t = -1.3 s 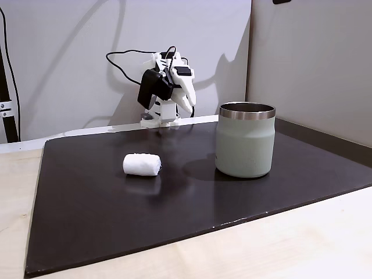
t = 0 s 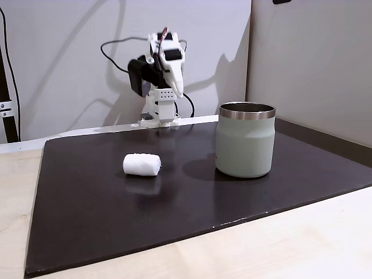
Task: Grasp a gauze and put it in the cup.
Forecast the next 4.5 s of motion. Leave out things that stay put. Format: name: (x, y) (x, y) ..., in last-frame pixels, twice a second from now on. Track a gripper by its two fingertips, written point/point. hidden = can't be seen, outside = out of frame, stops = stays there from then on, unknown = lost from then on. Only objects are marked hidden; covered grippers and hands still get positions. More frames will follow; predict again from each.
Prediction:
white gauze roll: (142, 164) (142, 164) (142, 164) (142, 164) (143, 163) (148, 152) (160, 106) (216, 63) (246, 72) hidden
white robot gripper: (181, 96)/(179, 96) (159, 107)/(165, 108) (140, 122)/(153, 123) (132, 153)/(148, 146) (131, 167)/(145, 160) (138, 161)/(146, 155) (148, 115)/(156, 112) (211, 70)/(209, 72) (244, 79)/(237, 82) (250, 89)/(240, 97)

